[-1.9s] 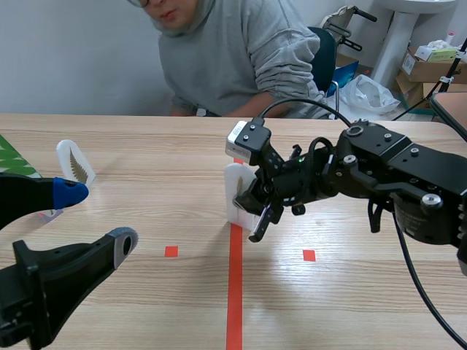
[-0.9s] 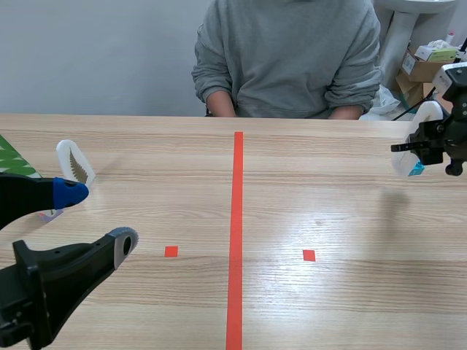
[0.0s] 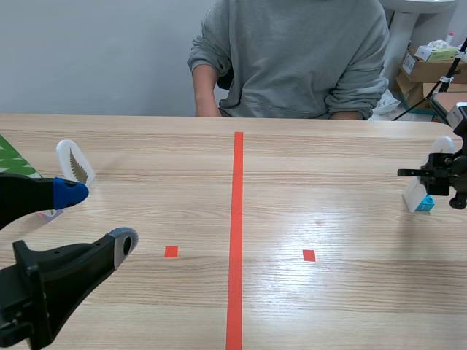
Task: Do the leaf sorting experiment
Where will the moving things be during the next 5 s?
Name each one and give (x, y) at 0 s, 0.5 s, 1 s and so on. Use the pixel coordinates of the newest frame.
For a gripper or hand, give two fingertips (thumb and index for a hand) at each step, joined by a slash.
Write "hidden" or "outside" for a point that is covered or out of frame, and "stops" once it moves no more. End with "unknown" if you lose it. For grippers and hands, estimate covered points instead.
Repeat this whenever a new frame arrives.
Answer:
tall white card with grass spike: (429, 176) (436, 175) (428, 164) (423, 185) stops
white card with maple leaf: hidden hidden hidden hidden hidden hidden (239, 61) (234, 186) (234, 217) (234, 222) (234, 222)
human hand: (220, 120)/(211, 127) (217, 117)/(209, 125) (217, 117)/(209, 125) (217, 117)/(209, 125) (223, 97)/(217, 106) (228, 77)/(225, 87) (233, 56)/(233, 69) (249, 186)/(225, 189) (253, 169)/(225, 170) (254, 129)/(226, 131) outside
robot's right gripper: (424, 169)/(427, 170) (429, 168)/(433, 168) (420, 157)/(447, 156) (397, 173)/(444, 170) (424, 158)/outside (363, 209)/(403, 183) (355, 215)/(402, 182) (359, 233)/(405, 195) stops

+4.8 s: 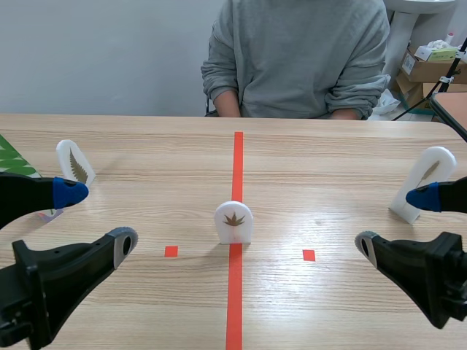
white card with maple leaf: (234, 222) (234, 222) (234, 222) (234, 222) (234, 222) (234, 222) (233, 229) (255, 225) (294, 214) (349, 207) (446, 223)
robot's right gripper: (358, 232)/(405, 194) (358, 232)/(405, 194) (360, 235)/(407, 196) (316, 222)/(350, 181) (242, 225)/(265, 187) (202, 258)/(224, 215) (202, 254)/(218, 224) (213, 244)/(219, 233) (223, 219)/(225, 217) (337, 190)/(340, 189) (442, 202)/(446, 203)

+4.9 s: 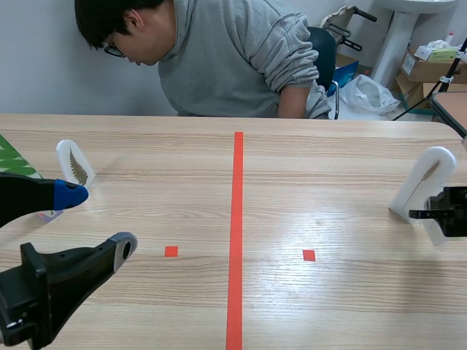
white card with maple leaf: (441, 219) (463, 238) (441, 237) (432, 239) (430, 240) stops
white card with leafy sprig: hidden hidden hidden hidden hidden hidden hidden hidden hidden (119, 80) (203, 148)
human hand: outside outside outside outside outside outside outside outside outside (128, 83)/(119, 92) (209, 149)/(195, 157)
robot's right gripper: (428, 197)/(431, 197) (458, 213)/(462, 213) (425, 218)/(428, 218) (411, 217)/(431, 219) (393, 217)/(436, 221) outside (445, 155)/outside (365, 188)/(407, 156) (357, 231)/(397, 195) (350, 236)/(389, 199) (350, 236)/(389, 199)

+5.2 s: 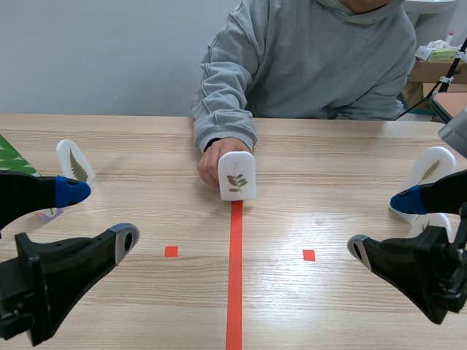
white card with leafy sprig: (237, 176) (238, 186) (238, 186) (238, 186) (238, 186) (238, 186) (238, 186) (238, 186) (238, 186) (238, 186) (241, 188)
human hand: (242, 175)/(225, 182) (242, 186)/(225, 192) (261, 152)/(230, 144) outside outside outside outside outside outside outside outside
robot's left gripper: (96, 197)/(137, 233) (96, 197)/(137, 233) (96, 197)/(137, 233) (96, 197)/(137, 233) (96, 197)/(137, 233) (97, 202)/(137, 239) (141, 210)/(170, 248) (196, 176)/(224, 205) (221, 173)/(249, 201) (236, 176)/(262, 204) (246, 189)/(247, 190)

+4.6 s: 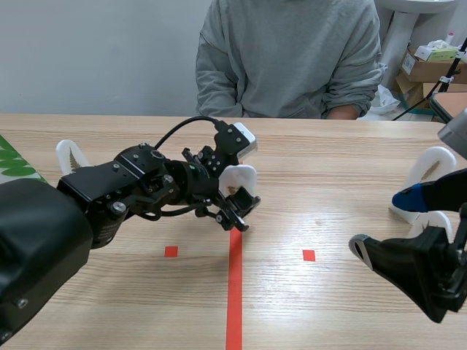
white card with leafy sprig: (238, 186) (242, 189) (225, 187) (127, 198) (84, 199) (77, 194) stops
robot's left gripper: (239, 180)/(256, 200) (247, 189)/(247, 190) (241, 186)/(241, 186) (136, 176)/(137, 177) (83, 193)/(83, 193) (84, 188)/(84, 188) (71, 196)/(97, 196) (47, 161)/(81, 166) (67, 153)/(107, 178) (85, 205)/(121, 241) (85, 211)/(121, 246)
robot's right gripper: (352, 235)/(391, 197) (352, 236)/(391, 198) (352, 236)/(391, 198) (354, 238)/(393, 199) (353, 237)/(392, 198) (353, 237)/(392, 198) (353, 237)/(392, 198) (354, 237)/(393, 198) (350, 232)/(389, 195) (363, 248)/(404, 211) (362, 245)/(403, 208)

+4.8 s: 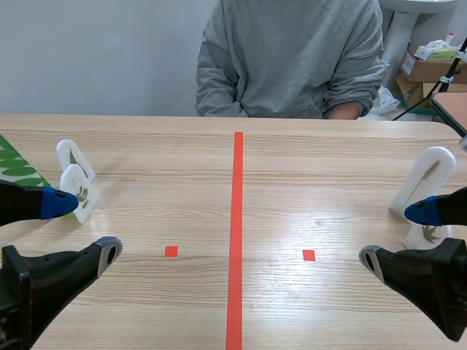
ivy leaf card with blue brick: hidden (255, 58) (240, 152) (233, 199) stops
human hand: outside (250, 50)/(253, 70) (252, 151)/(227, 164) (268, 161)/(223, 173) outside outside outside outside outside outside outside
robot's right gripper: (362, 246)/(403, 209) (362, 243)/(403, 207) (362, 243)/(403, 207) (362, 243)/(403, 207) (362, 243)/(403, 207) (362, 243)/(403, 207) (362, 243)/(403, 207) (366, 240)/(407, 203) (311, 214)/(341, 182) (246, 202)/(268, 167) (216, 211)/(239, 178)

